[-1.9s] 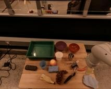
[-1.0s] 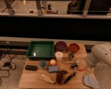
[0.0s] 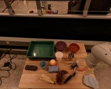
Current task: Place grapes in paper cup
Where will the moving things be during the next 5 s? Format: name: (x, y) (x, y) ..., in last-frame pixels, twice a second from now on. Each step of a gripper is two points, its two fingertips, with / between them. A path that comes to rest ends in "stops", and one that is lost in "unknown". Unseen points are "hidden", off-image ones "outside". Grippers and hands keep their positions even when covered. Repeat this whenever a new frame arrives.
bunch of dark red grapes: (61, 77) (61, 77) (61, 77) (61, 77) (61, 77) (61, 77) (61, 77) (60, 77) (59, 78) (58, 80) (57, 81)
robot's right gripper: (87, 73)/(83, 59) (87, 73)/(83, 59) (87, 73)/(83, 59) (85, 75)/(81, 61) (80, 83)/(75, 69) (75, 87)/(67, 73) (69, 85)/(61, 72) (68, 86)/(60, 74) (66, 88)/(58, 77) (63, 88)/(58, 80) (61, 84)/(60, 83)

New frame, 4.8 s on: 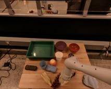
bunch of dark red grapes: (57, 81) (57, 81) (57, 81) (57, 81) (57, 81) (56, 81) (54, 80) (53, 78) (54, 75) (56, 71) (58, 67)
robot's right gripper: (62, 86)/(60, 82) (61, 84)/(61, 84) (61, 84)/(61, 84) (61, 84)/(61, 84) (61, 84)/(61, 83) (61, 83)/(60, 82) (59, 81)/(58, 80) (55, 77)/(54, 76) (55, 74)/(55, 73) (58, 68)/(58, 67) (59, 64)/(59, 63)

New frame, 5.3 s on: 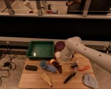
bunch of dark red grapes: (58, 67) (56, 65) (55, 60) (54, 54) (56, 50) (56, 48) (56, 48) (56, 49) (56, 50) (57, 51) (58, 52)
robot's right gripper: (59, 64)/(59, 63) (58, 62)/(57, 61) (56, 57)/(56, 56) (56, 50)/(56, 49) (58, 46)/(57, 46) (57, 44)/(56, 43) (58, 45)/(57, 45) (56, 45)/(56, 45) (58, 46)/(58, 46) (59, 47)/(59, 46) (60, 50)/(59, 49)

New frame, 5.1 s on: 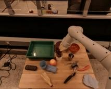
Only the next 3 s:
bunch of dark red grapes: (58, 52) (58, 53) (58, 54) (58, 55) (57, 55) stops
robot's right gripper: (60, 50)/(59, 49) (60, 51)/(59, 51) (60, 54)/(60, 53) (61, 56)/(61, 55) (60, 57)/(59, 56) (59, 56)/(58, 55) (59, 56)/(58, 55)

